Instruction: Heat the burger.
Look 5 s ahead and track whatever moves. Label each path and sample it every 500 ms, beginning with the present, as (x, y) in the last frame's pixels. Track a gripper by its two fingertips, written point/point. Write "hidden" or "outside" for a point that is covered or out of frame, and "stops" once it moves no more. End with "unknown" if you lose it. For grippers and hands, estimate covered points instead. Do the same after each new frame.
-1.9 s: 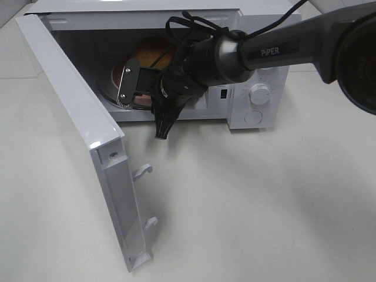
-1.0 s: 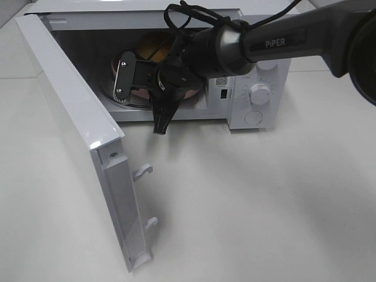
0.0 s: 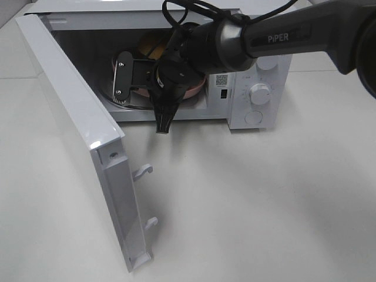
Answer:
pink plate: (159, 73) (158, 77) (157, 82) (156, 89) (167, 107) (200, 129) (242, 146) (292, 153) (331, 158) (352, 160) (356, 165)
burger: (162, 56) (160, 61) (157, 68) (156, 73) (168, 87) (199, 102) (239, 114) (292, 124) (341, 137) (367, 140) (369, 142)
right gripper: (163, 82)/(163, 91) (166, 87)/(166, 95) (169, 92)/(169, 101) (173, 98)/(175, 107) (193, 114)/(196, 122) (234, 132)/(238, 141) (284, 149)/(288, 158) (335, 161)/(337, 170) (355, 171)/(355, 181) (348, 168)/(345, 177) (344, 168)/(340, 180)

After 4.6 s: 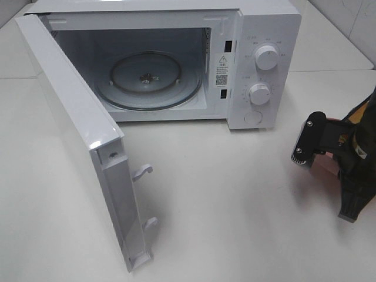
right gripper: (349, 166)/(347, 175) (342, 169)/(338, 181) (355, 155)/(321, 172) (370, 124)/(357, 133) outside outside outside outside outside outside outside

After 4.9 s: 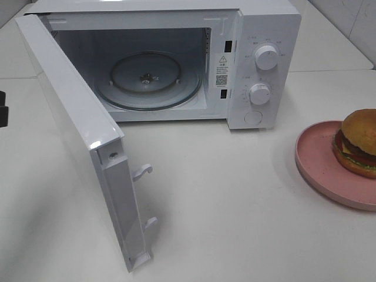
white microwave door: (83, 133) (104, 119) (137, 97) (136, 77) (135, 75) stops
left gripper: (7, 116)/(4, 99) (60, 114)/(51, 96) (109, 105)/(96, 88) (146, 92)/(131, 76) (182, 94)/(166, 80) (219, 91)/(203, 79) (222, 90)/(205, 83) (201, 95)/(183, 96) (165, 94)/(147, 102) (65, 68)/(55, 75) (5, 53)/(0, 59)

